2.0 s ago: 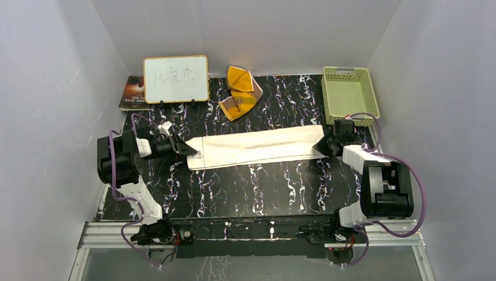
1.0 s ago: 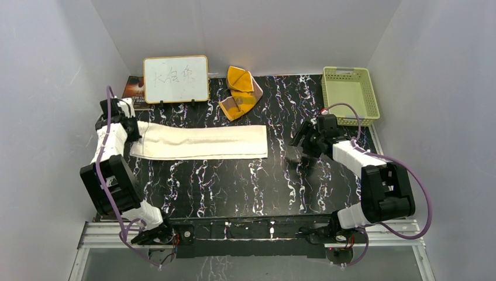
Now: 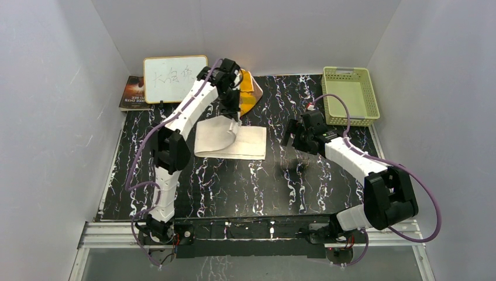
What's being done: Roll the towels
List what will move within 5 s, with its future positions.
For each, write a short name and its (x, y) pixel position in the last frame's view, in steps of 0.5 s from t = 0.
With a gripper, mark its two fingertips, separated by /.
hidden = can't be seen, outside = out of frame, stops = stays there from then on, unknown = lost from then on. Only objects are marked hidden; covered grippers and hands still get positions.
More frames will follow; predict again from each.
white towel: (229, 140) (232, 140) (234, 140) (235, 140) (237, 143) (239, 148) stops
robot's left gripper: (236, 120)/(237, 120) (245, 128)/(245, 128) (252, 125)/(261, 123) (228, 125)/(228, 125) (212, 146)/(213, 146) (240, 172)/(242, 171) (210, 130)/(228, 126) (197, 155)/(212, 147) (216, 156)/(216, 156) (224, 163)/(224, 163) (223, 170)/(223, 170)
robot's right gripper: (281, 143)/(302, 149) (282, 144)/(303, 150) (279, 141)/(299, 145) (254, 131)/(256, 131) (254, 141)/(255, 141) (247, 130)/(249, 130) (236, 131)/(252, 118) (229, 189)/(238, 171) (231, 167)/(232, 166) (224, 175)/(225, 174) (237, 176)/(238, 176)

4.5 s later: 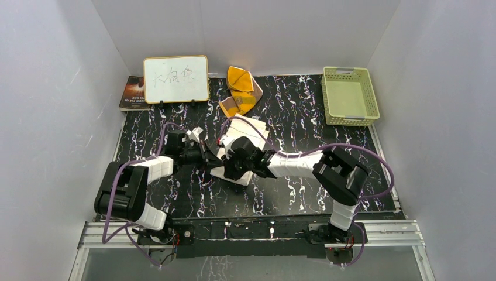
white towel: (240, 150) (240, 151) (239, 152) (239, 156) (240, 156) (240, 156) (240, 156) (240, 156) (236, 160) (235, 166) (233, 167)
robot's left gripper: (224, 164)/(224, 163) (223, 170)/(223, 170) (224, 171)/(224, 170) (227, 180)/(227, 179) (221, 161)/(229, 155) (202, 157)/(212, 149) (201, 161)/(211, 153) (198, 161)/(208, 152) (200, 161)/(208, 154) (203, 165)/(211, 159) (210, 164)/(210, 164)
robot's right gripper: (224, 175)/(225, 174) (237, 176)/(238, 176) (250, 176)/(251, 176) (253, 168)/(254, 168) (235, 191)/(244, 171) (240, 196)/(240, 177) (235, 195)/(233, 182) (237, 188)/(236, 182) (229, 188)/(229, 187) stops

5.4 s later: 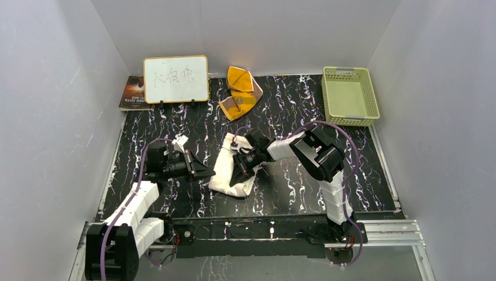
robot's left gripper: (215, 172)/(215, 172) (224, 182)/(225, 182) (221, 179)/(222, 179) (222, 179)/(223, 178) (221, 179)/(222, 179) (220, 180)/(221, 179) (220, 180)/(220, 180) (220, 181)/(221, 180) (220, 181)/(221, 181) (215, 166)/(218, 165) (212, 159)/(219, 157)
robot's right gripper: (230, 186)/(231, 186) (230, 186)/(231, 186) (230, 182)/(233, 183) (224, 161)/(225, 160) (238, 187)/(238, 187) (234, 188)/(238, 184) (220, 192)/(224, 183) (228, 195)/(231, 184) (229, 192)/(229, 189) (229, 188)/(230, 187) (228, 186)/(229, 185)

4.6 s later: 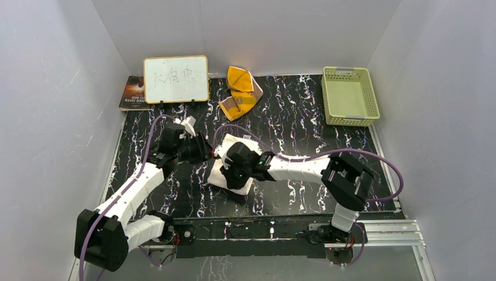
robot's left gripper: (213, 157)/(219, 155) (213, 161)/(220, 158) (221, 161)/(222, 161) (224, 175)/(225, 175) (222, 176)/(223, 176) (223, 176)/(224, 175) (223, 176)/(224, 176) (224, 176)/(224, 176) (224, 176)/(225, 176) (221, 175)/(222, 174) (212, 158)/(218, 156)
robot's right gripper: (228, 187)/(229, 185) (228, 187)/(229, 186) (231, 183)/(231, 183) (232, 182)/(233, 182) (231, 180)/(234, 182) (227, 160)/(233, 155) (221, 182)/(227, 172) (229, 190)/(234, 179) (230, 193)/(235, 183) (233, 185)/(236, 182) (238, 177)/(240, 176)

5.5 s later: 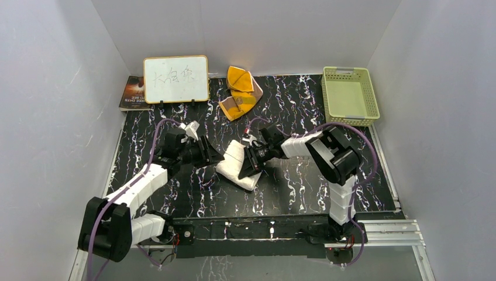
white towel: (241, 165) (242, 165) (242, 164) (244, 161) (244, 160) (244, 160) (245, 160) (249, 160) (253, 160) stops
robot's left gripper: (217, 160)/(224, 157) (226, 162)/(229, 160) (230, 165)/(232, 163) (233, 161)/(235, 160) (234, 161)/(236, 160) (234, 162)/(236, 160) (229, 148)/(233, 146) (228, 152)/(233, 150) (240, 156)/(244, 154) stops
robot's right gripper: (238, 178)/(240, 178) (240, 175)/(242, 177) (239, 173)/(241, 175) (239, 155)/(246, 154) (231, 174)/(237, 164) (238, 177)/(243, 169) (243, 167)/(244, 166) (247, 168)/(248, 168) (252, 167)/(253, 168) (253, 148)/(261, 145) (245, 168)/(252, 160)

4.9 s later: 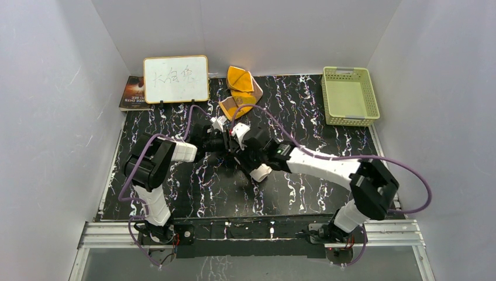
white towel: (254, 159) (254, 159) (254, 158) (261, 152) (261, 153) (259, 156) (258, 157) (258, 158) (258, 156) (261, 153) (263, 153)
robot's left gripper: (243, 154)/(246, 152) (242, 154)/(246, 153) (237, 154)/(242, 151) (228, 149)/(236, 145) (242, 158)/(253, 151) (248, 153)/(256, 148) (244, 152)/(253, 149) (241, 153)/(250, 149) (240, 153)/(251, 149) (240, 150)/(253, 146) (249, 147)/(260, 144)
robot's right gripper: (242, 164)/(250, 157) (246, 173)/(253, 165) (250, 169)/(254, 166) (258, 156)/(261, 155) (259, 158)/(261, 158) (259, 157)/(260, 158) (257, 146)/(264, 144) (250, 160)/(259, 155) (255, 164)/(261, 160) (266, 159)/(271, 158) (267, 160)/(270, 161)

